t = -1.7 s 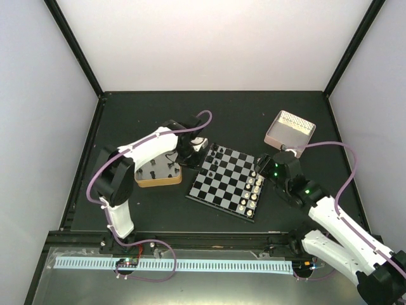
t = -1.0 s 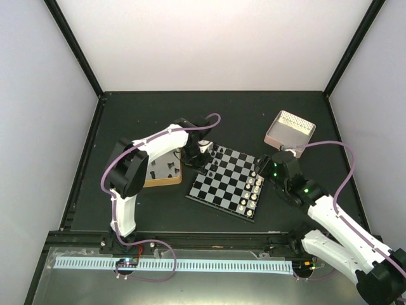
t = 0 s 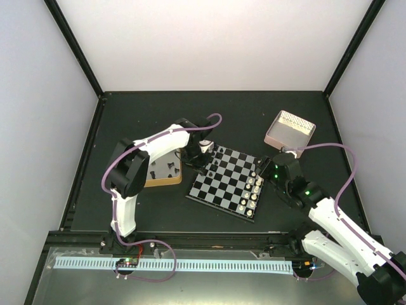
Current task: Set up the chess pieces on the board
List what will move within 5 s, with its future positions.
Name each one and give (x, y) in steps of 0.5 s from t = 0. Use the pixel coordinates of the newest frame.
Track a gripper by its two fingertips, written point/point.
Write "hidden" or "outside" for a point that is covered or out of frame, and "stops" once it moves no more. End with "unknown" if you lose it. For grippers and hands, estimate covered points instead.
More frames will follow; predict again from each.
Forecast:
black chess bishop: (153, 163) (153, 163) (153, 163) (153, 163) (153, 163) (153, 163) (160, 162) (181, 162) (202, 161) (212, 160) (212, 159)
left gripper: (206, 169)/(204, 173) (206, 169)/(204, 173) (206, 168)/(204, 173) (201, 161)/(199, 166) (168, 159)/(163, 161) (157, 161)/(151, 162) (163, 162)/(158, 163) (182, 161)/(179, 163) (202, 160)/(200, 163) (211, 159)/(210, 163) (212, 157)/(211, 164)
right gripper: (256, 171)/(259, 160) (256, 171)/(259, 160) (256, 171)/(259, 160) (255, 172)/(258, 161) (251, 174)/(255, 162) (251, 173)/(254, 161) (246, 170)/(249, 159) (233, 163)/(235, 155) (221, 156)/(221, 151) (214, 153)/(214, 149) (213, 154)/(213, 150)

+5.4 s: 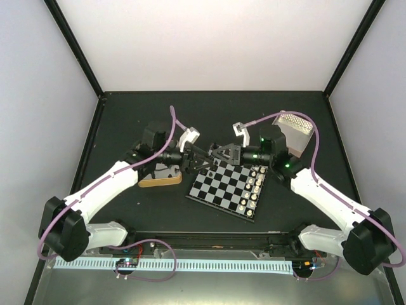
left gripper: (213, 156)/(211, 164) (181, 144)/(179, 158) (168, 139)/(166, 156) (168, 139)/(166, 156) (168, 139)/(167, 156) (169, 139)/(167, 156) (169, 139)/(167, 156) (169, 139)/(167, 156) (169, 139)/(168, 156) (170, 144)/(168, 158) (172, 155)/(168, 162)
right gripper: (213, 155)/(213, 151) (203, 176)/(203, 172) (199, 184)/(200, 180) (198, 183)/(199, 179) (198, 183)/(199, 179) (198, 182)/(200, 178) (199, 181)/(201, 177) (199, 181)/(201, 176) (199, 181)/(201, 175) (199, 177)/(201, 170) (203, 173)/(204, 166)

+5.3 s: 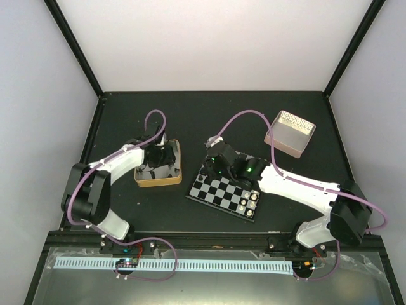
black chess knight: (171, 165) hidden hidden hidden (166, 169) (168, 173) (164, 167) stops
left gripper: (173, 161)/(168, 165) (172, 163)/(168, 166) (171, 160)/(166, 163) (171, 158)/(166, 160) (171, 158)/(165, 160) (169, 159)/(163, 161) (154, 164)/(148, 166) (147, 163)/(142, 165) (147, 161)/(142, 163) stops

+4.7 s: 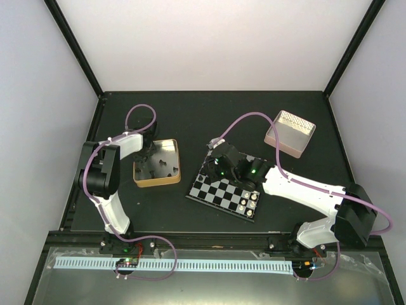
black chess pawn: (143, 159) (143, 159) (143, 159) hidden hidden (201, 156) (202, 155) (205, 152) (208, 149) hidden hidden
left gripper: (146, 159)/(141, 159) (146, 159)/(142, 159) (152, 158)/(149, 159) (165, 155)/(164, 157) (179, 154)/(178, 157) (194, 154)/(193, 157) (201, 155)/(201, 159) (202, 154)/(201, 157) (199, 150)/(198, 155) (187, 145)/(184, 154) (176, 140)/(171, 154)
right gripper: (207, 171)/(207, 163) (207, 171)/(207, 163) (207, 169)/(207, 162) (207, 166)/(207, 159) (205, 162)/(205, 155) (203, 156)/(203, 151) (203, 154)/(203, 150) (205, 152)/(205, 149) (208, 154)/(208, 151) (207, 168)/(207, 165) (206, 182)/(207, 179)

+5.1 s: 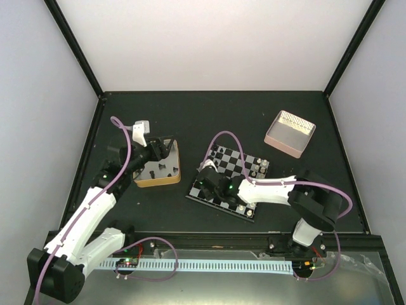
black chess knight: (162, 166) (162, 166) (162, 166) (162, 166) hidden hidden hidden (165, 159) (164, 159) hidden hidden
left gripper: (174, 139)/(168, 154) (174, 139)/(168, 154) (172, 142)/(168, 155) (168, 157)/(163, 164) (166, 165)/(160, 170) (167, 163)/(160, 167) (169, 159)/(163, 163) (170, 156)/(163, 160) (167, 157)/(163, 159) (169, 154)/(166, 157) (176, 149)/(175, 153)
right gripper: (206, 185)/(207, 182) (207, 183)/(208, 179) (206, 180)/(208, 175) (208, 177)/(209, 171) (209, 177)/(210, 171) (209, 177)/(210, 171) (209, 177)/(210, 171) (209, 177)/(210, 171) (209, 177)/(210, 171) (207, 175)/(208, 168) (200, 168)/(201, 162)

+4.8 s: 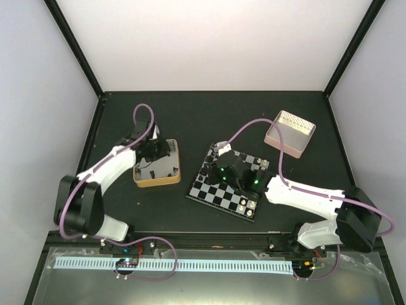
black chess knight: hidden (183, 149) (192, 151) (193, 151) (193, 150) (197, 165) hidden hidden hidden hidden hidden
left gripper: (170, 151)/(169, 155) (183, 147)/(182, 151) (192, 149)/(191, 152) (193, 148)/(191, 153) (192, 147)/(190, 153) (182, 147)/(177, 154) (158, 141)/(156, 157) (149, 139)/(149, 158) (148, 140)/(149, 159) (149, 141)/(151, 160) (153, 143)/(154, 161)
right gripper: (206, 173)/(207, 166) (192, 162)/(193, 158) (189, 158)/(191, 153) (190, 155)/(192, 151) (192, 153)/(193, 149) (197, 167)/(198, 163) (195, 182)/(197, 179) (194, 187)/(196, 183) stops

